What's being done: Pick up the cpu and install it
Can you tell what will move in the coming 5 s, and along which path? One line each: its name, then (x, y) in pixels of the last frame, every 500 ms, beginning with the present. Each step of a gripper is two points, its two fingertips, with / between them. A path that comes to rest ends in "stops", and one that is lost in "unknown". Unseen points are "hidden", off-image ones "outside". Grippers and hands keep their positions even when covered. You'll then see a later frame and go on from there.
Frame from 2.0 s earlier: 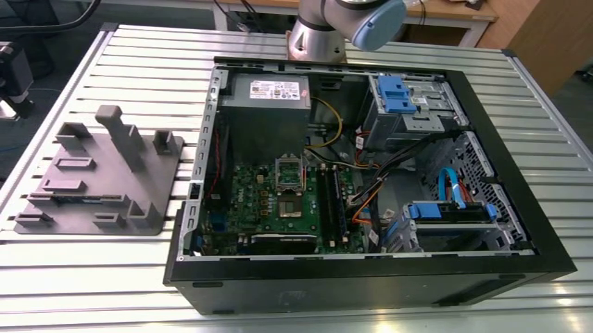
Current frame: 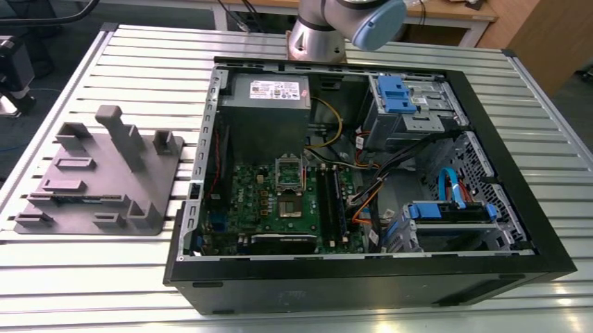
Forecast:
square silver CPU: (5, 108) (8, 108) (12, 107) (16, 108) (20, 108) (24, 108) (28, 108) (32, 107) (36, 107) (40, 108) (45, 108)
gripper: (30, 124)/(1, 123) (34, 124)/(5, 123) (39, 124)/(10, 123) (43, 124)/(14, 123) (47, 124)/(18, 123) (51, 124)/(22, 123) (55, 124)/(26, 123) (58, 124)/(29, 123) (62, 124)/(33, 123) (66, 124)/(37, 123) (71, 124)/(42, 123)

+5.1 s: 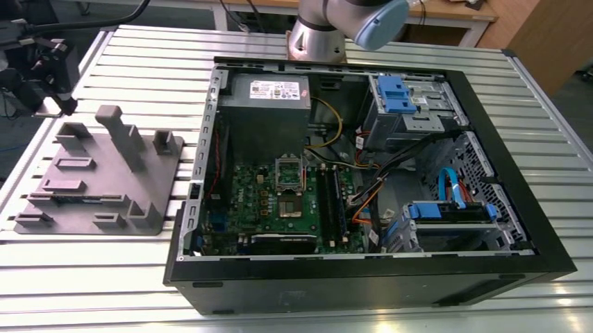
square silver CPU: (46, 108) (51, 108) (55, 108) (60, 108) (64, 108) (69, 108) (73, 108) (78, 108) (83, 109) (87, 108) (91, 109)
gripper: (72, 124)/(43, 123) (76, 124)/(47, 123) (80, 124)/(51, 123) (85, 124)/(56, 123) (90, 124)/(61, 123) (94, 124)/(66, 123) (99, 124)/(70, 123) (103, 124)/(74, 123) (107, 124)/(78, 123) (111, 124)/(83, 123) (115, 124)/(87, 123)

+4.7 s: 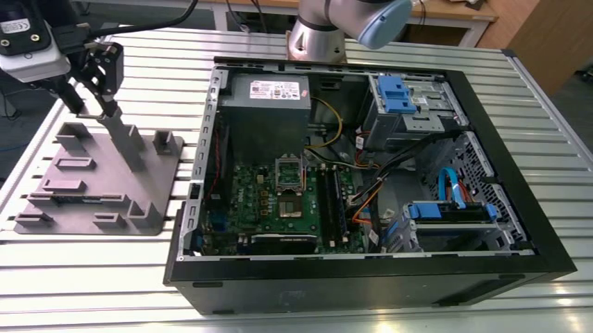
square silver CPU: (89, 108) (93, 109) (97, 109) (101, 109) (104, 110) (108, 110) stops
gripper: (113, 124)/(84, 123) (117, 124)/(88, 123) (120, 124)/(92, 123) (124, 124)/(95, 123) (127, 124)/(99, 123) (130, 124)/(102, 123) (132, 124)/(104, 123) (132, 124)/(104, 123) (132, 123)/(104, 122) (131, 120)/(102, 119) (129, 118)/(101, 117)

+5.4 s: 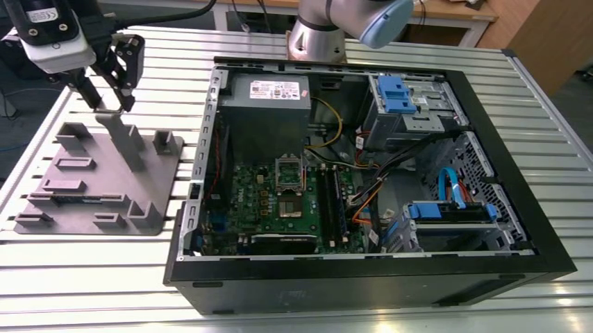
square silver CPU: (108, 105) (110, 105) (112, 105) (114, 105) (116, 105) (119, 105) (122, 105) (124, 105) (126, 105) stops
gripper: (129, 118)/(100, 117) (130, 118)/(102, 117) (133, 118)/(104, 117) (135, 118)/(106, 117) (138, 118)/(109, 117) (141, 118)/(112, 117) (143, 118)/(114, 117) (145, 118)/(117, 117) (147, 118)/(119, 117) stops

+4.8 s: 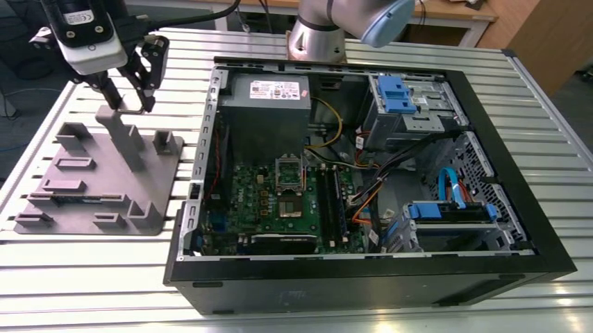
square silver CPU: (130, 105) (132, 105) (134, 105) (137, 105) (139, 105) (141, 105) (144, 105) (146, 105) (148, 105) (151, 105) (154, 105)
gripper: (150, 118)/(122, 117) (153, 118)/(124, 117) (155, 118)/(126, 117) (157, 118)/(128, 117) (160, 118)/(131, 117) (162, 118)/(133, 117) (164, 118)/(135, 117) (166, 118)/(137, 117) (167, 118)/(139, 117) stops

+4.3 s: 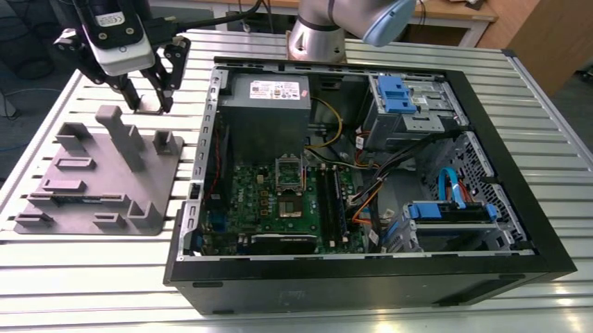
square silver CPU: (149, 105) (153, 105) (156, 105) (160, 105) (165, 105) (170, 105) (170, 104) (171, 103) (177, 103) (184, 103) (194, 103)
gripper: (168, 118)/(140, 117) (170, 118)/(142, 117) (174, 118)/(145, 117) (179, 118)/(151, 117) (185, 118)/(157, 117) (189, 118)/(161, 117) (189, 117)/(161, 116) (189, 115)/(161, 114) (195, 115)/(167, 114) (204, 115)/(175, 114) (213, 115)/(184, 114)

